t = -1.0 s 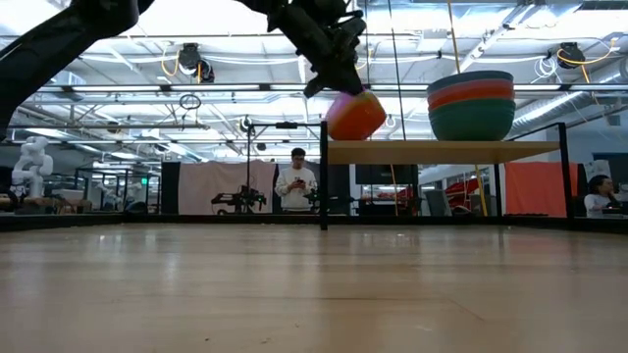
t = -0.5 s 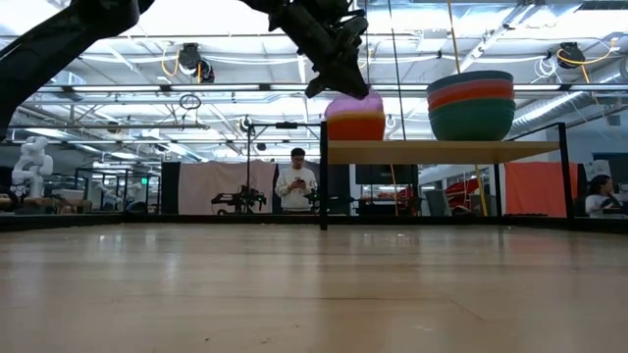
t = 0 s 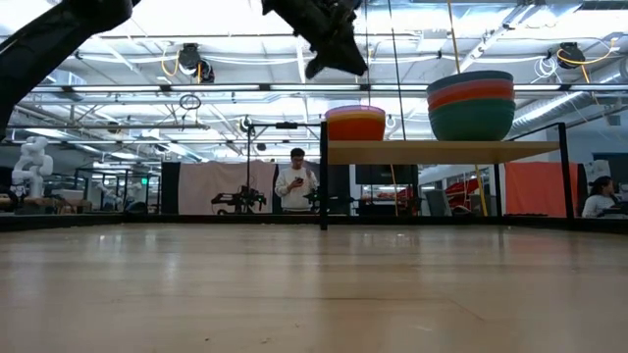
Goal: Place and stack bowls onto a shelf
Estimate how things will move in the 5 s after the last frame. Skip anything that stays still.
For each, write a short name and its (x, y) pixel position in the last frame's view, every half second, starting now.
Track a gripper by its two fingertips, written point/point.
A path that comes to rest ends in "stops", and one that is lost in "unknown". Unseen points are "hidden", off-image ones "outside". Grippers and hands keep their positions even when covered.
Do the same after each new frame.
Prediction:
robot's left gripper: (362, 72)/(365, 68) (330, 1)/outside outside outside outside outside outside outside outside outside outside

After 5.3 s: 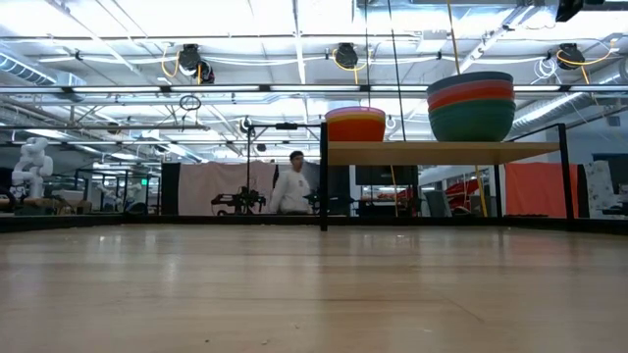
robot's left gripper: outside outside (156, 38)/(155, 37) (129, 32)/(126, 30) (115, 43)/(112, 41) (115, 59)/(112, 57) stops
robot's right gripper: outside outside (476, 42)/(476, 42) (477, 54)/(477, 54) (475, 65)/(475, 65) stops

